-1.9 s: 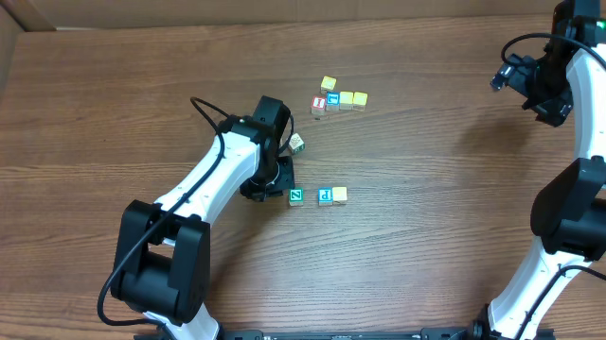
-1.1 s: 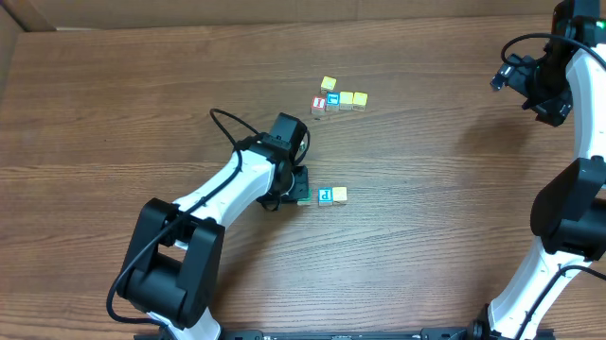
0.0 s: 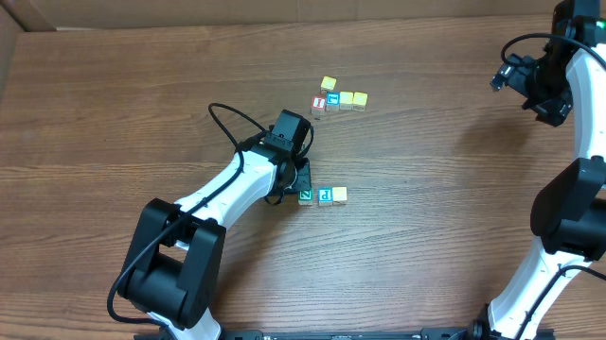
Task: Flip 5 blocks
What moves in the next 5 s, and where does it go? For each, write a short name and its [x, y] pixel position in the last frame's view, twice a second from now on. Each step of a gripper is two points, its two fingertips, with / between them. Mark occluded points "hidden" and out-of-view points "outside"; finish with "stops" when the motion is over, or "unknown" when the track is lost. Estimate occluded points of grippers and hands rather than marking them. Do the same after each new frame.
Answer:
robot's left gripper: [292, 184]/[293, 184] [295, 188]/[295, 188] [294, 193]/[294, 193] [296, 196]/[296, 196] [298, 197]/[298, 197] [299, 197]/[299, 197] [298, 197]/[298, 197] [278, 128]/[301, 130] [285, 127]/[305, 130] [286, 142]/[306, 141] [288, 139]/[310, 136]

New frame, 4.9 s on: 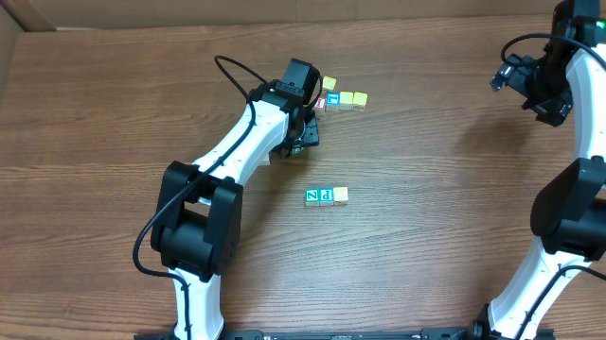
robot's left gripper: [286, 141]/[309, 137] [289, 140]/[307, 137] [288, 145]/[301, 142] [288, 144]/[300, 143] [288, 144]/[300, 143] [286, 143]/[299, 142] [286, 146]/[299, 145] [288, 144]/[298, 144] [285, 153]/[293, 153] [275, 165]/[286, 165] [277, 193]/[287, 192]

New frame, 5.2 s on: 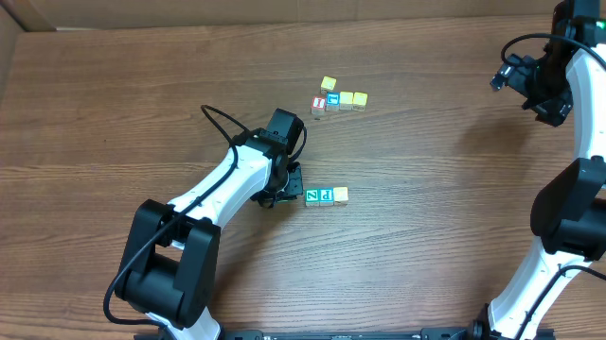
white W block: hidden [284, 197] [284, 197] [284, 197] [286, 197] [295, 197] [297, 197] stops
robot's left gripper: [278, 195]/[288, 194] [271, 198]/[295, 195] [272, 169]/[274, 169] [267, 201]/[267, 201] [272, 196]/[272, 196] [283, 196]/[283, 196] [285, 197]/[285, 197] [287, 196]/[287, 196] [287, 195]/[287, 195] [251, 151]/[272, 146] [243, 145]/[262, 142]

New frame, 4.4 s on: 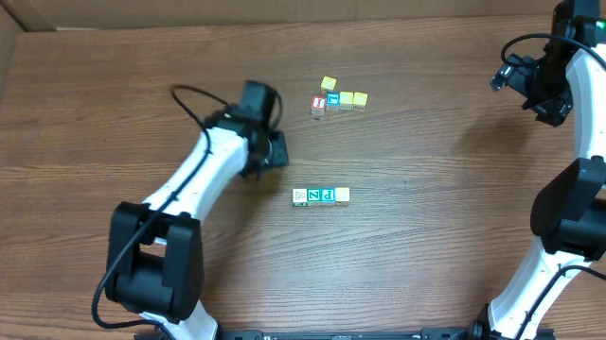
robot's left gripper: [261, 161]/[280, 157] [244, 143]/[261, 141] [248, 146]/[268, 144] [252, 147]/[272, 145] [254, 152]/[272, 151] [255, 157]/[270, 156] stops

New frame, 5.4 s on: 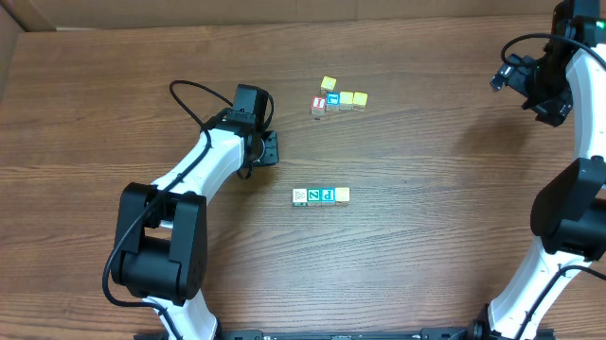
white Y block: hidden hidden hidden hidden hidden hidden hidden [255, 173] [267, 189] [275, 198] [275, 201]
robot's left gripper: [254, 155]/[268, 154] [254, 156]/[267, 155] [254, 158]/[267, 157] [254, 155]/[267, 155] [254, 158]/[267, 157] [256, 156]/[266, 155] [255, 160]/[262, 159] [249, 173]/[257, 173] [271, 185]/[279, 185] [268, 196]/[279, 195] [263, 192]/[278, 191]

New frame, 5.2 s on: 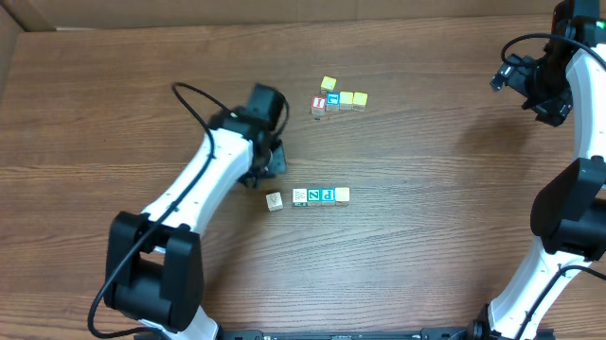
robot's left gripper: [261, 171]/[263, 171] [252, 208]/[252, 208] [263, 204]/[263, 204] [267, 196]/[268, 196] [268, 200]/[268, 200] [267, 202]/[268, 202] [270, 200]/[271, 200] [271, 197]/[272, 197] [272, 197]/[273, 197] [274, 195]/[274, 195] [234, 166]/[234, 166]

